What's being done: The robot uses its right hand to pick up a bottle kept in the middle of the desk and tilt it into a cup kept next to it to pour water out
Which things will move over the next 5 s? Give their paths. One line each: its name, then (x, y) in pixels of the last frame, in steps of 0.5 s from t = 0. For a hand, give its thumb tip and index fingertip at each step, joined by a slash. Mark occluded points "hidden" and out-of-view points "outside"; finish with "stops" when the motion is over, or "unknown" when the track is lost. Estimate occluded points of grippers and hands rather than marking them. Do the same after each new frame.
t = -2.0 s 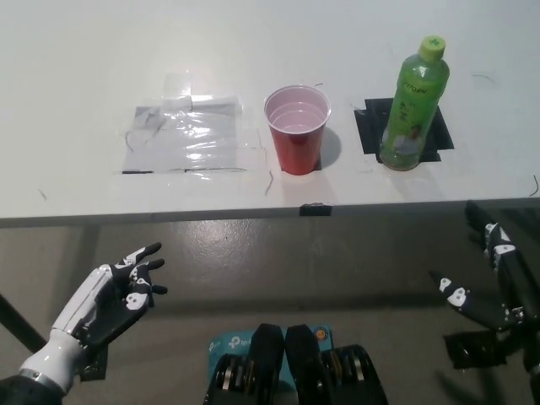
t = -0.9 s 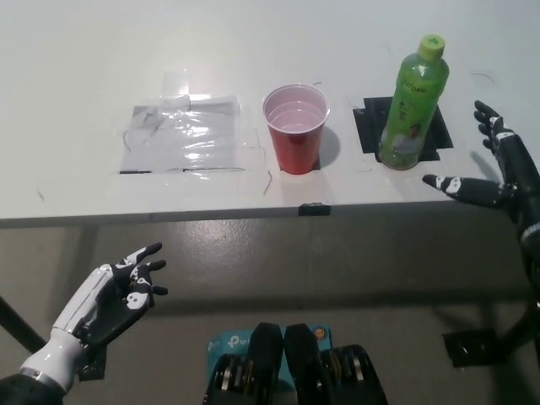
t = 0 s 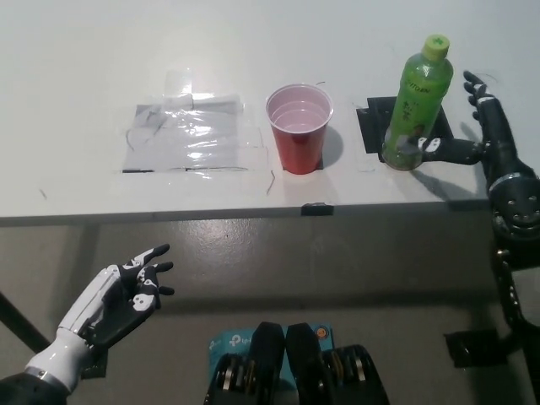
green tea bottle: (414, 107) (414, 107) (414, 107) (413, 106) (392, 108) (404, 102) (421, 96) (394, 99) (372, 89) (368, 84) (359, 55)
left robot hand: (150, 268)/(168, 246) (154, 269)/(173, 248) (163, 273)/(181, 252) (165, 274)/(182, 253) (167, 271)/(186, 250) stops
right robot hand: (399, 146)/(466, 73) (407, 163)/(445, 97) (394, 141)/(444, 83) (387, 129)/(437, 79) (372, 119)/(415, 86) (389, 114)/(426, 79) (415, 118)/(438, 68) (396, 126)/(401, 69) (374, 115)/(370, 57) (376, 111)/(363, 55) (372, 79)/(351, 28)

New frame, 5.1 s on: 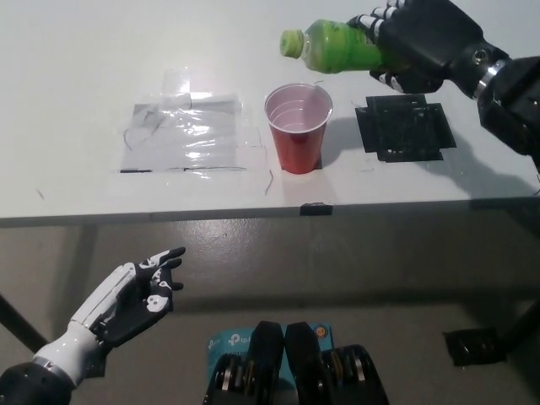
green tea bottle: (358, 50) (354, 50) (354, 41) (343, 33) (373, 48) (386, 44) (374, 56) (386, 107) (386, 108) (395, 111) (400, 111)
left robot hand: (165, 270)/(184, 250) (165, 269)/(183, 250) (164, 269)/(182, 249) (163, 273)/(181, 252) (162, 277)/(181, 257) (160, 284)/(179, 264) (159, 285)/(178, 264) (161, 286)/(180, 266) (159, 285)/(179, 264) (151, 281)/(169, 258) (150, 280)/(169, 257)
right robot hand: (371, 73)/(348, 23) (380, 62)/(342, 24) (382, 49)/(341, 16) (371, 50)/(332, 5) (381, 73)/(369, 19) (376, 67)/(392, 8) (358, 76)/(392, 30) (370, 126)/(403, 87) (367, 145)/(408, 80) (378, 147)/(425, 71) (401, 174)/(446, 105)

